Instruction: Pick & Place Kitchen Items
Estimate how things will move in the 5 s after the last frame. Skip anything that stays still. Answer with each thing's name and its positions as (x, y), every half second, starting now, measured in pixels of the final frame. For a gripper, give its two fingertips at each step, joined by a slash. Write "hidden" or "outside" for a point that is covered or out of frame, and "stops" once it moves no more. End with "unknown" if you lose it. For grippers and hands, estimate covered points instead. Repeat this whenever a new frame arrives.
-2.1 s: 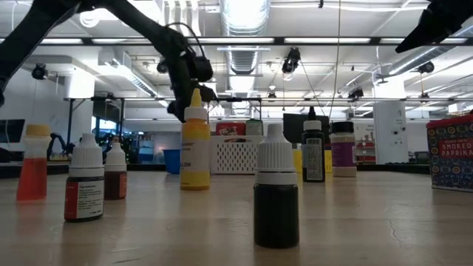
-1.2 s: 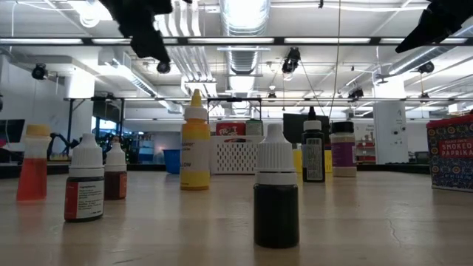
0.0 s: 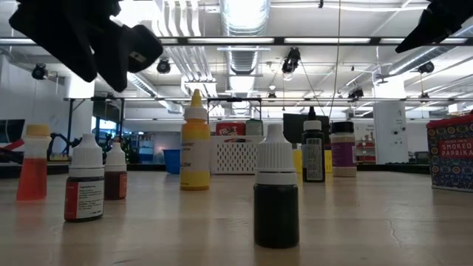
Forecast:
small red dropper bottle with white cap: (115, 172) (115, 172) (115, 172) (115, 172) (115, 172) (115, 172) (129, 136) (147, 92) (177, 90) hidden hidden
robot's left gripper: (124, 90)/(97, 80) (124, 123)/(98, 118) (124, 145)/(98, 144) (132, 154)/(106, 154) (134, 154)/(109, 154) (131, 158)/(112, 158) (120, 157)/(108, 157) (157, 78)/(152, 78) (184, 77)/(186, 76) (194, 123)/(196, 123) (193, 141)/(195, 141)

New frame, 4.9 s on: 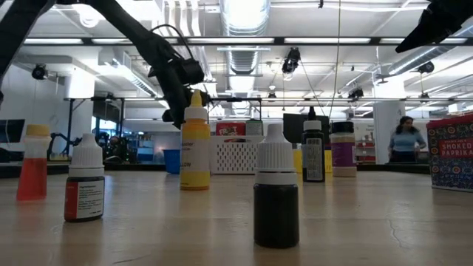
robot's left gripper: (194, 140)/(196, 140) (194, 150)/(196, 150) (196, 152)/(198, 151) (197, 154)/(199, 154) (198, 162)/(200, 162) (196, 160)/(200, 160) (199, 156)/(202, 155) (187, 128)/(190, 127) (191, 61)/(191, 57) (131, 39)/(116, 30) (105, 66)/(52, 50)

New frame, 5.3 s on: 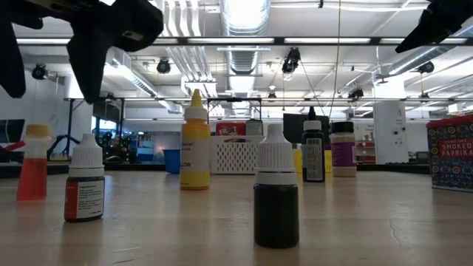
dropper bottle with red and white label: (85, 180) (85, 180) (85, 180) (85, 180) (84, 178) (105, 124) (149, 61) (176, 96) hidden hidden hidden
robot's left gripper: (95, 98)/(27, 90) (105, 123)/(30, 121) (124, 147)/(57, 152) (123, 165)/(56, 172) (114, 172)/(67, 178) (104, 126)/(81, 125) (181, 29)/(177, 25) (186, 92)/(188, 90) (189, 136)/(191, 135) (187, 151)/(188, 151) (188, 160)/(189, 160)

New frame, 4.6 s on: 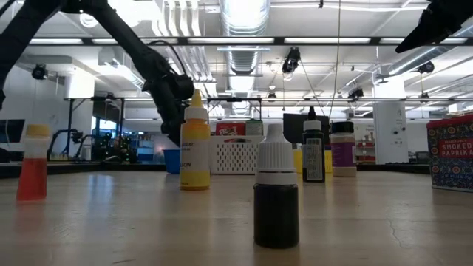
robot's left gripper: (188, 153)/(189, 153) (189, 161)/(190, 161) (187, 162)/(189, 162) (190, 155)/(192, 155) (191, 119)/(193, 116) (178, 67)/(174, 60) (102, 60)/(84, 48) (13, 42)/outside outside outside outside

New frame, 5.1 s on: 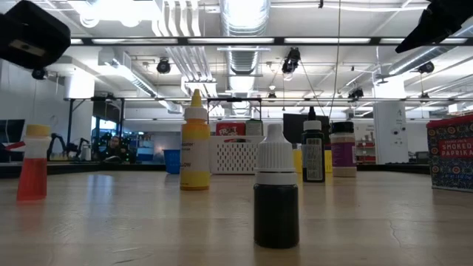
small dark dropper bottle: hidden hidden hidden hidden hidden hidden hidden (187, 69) (188, 73) (190, 79) (191, 85)
robot's left gripper: outside outside outside outside outside outside (156, 11)/(153, 4) (184, 55)/(185, 52) (189, 72)/(189, 70) (192, 65)/(192, 62) (191, 83)/(192, 81)

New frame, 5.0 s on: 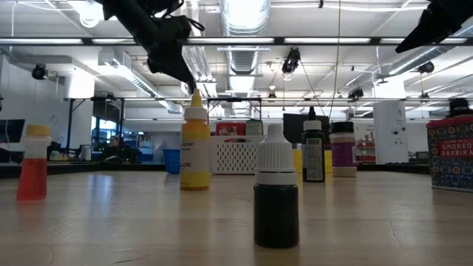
small dark dropper bottle: (191, 85) (201, 81) (202, 83) (203, 85) (204, 86) (203, 87) (201, 88) hidden hidden hidden hidden
robot's left gripper: (191, 83)/(192, 81) (200, 79)/(202, 77) (201, 82)/(203, 80) (205, 88)/(207, 87) (204, 83)/(205, 81) (203, 84)/(204, 82) (198, 88)/(199, 87) (197, 118)/(199, 117) (200, 141)/(201, 140) (199, 155)/(200, 154) (201, 162)/(202, 162)

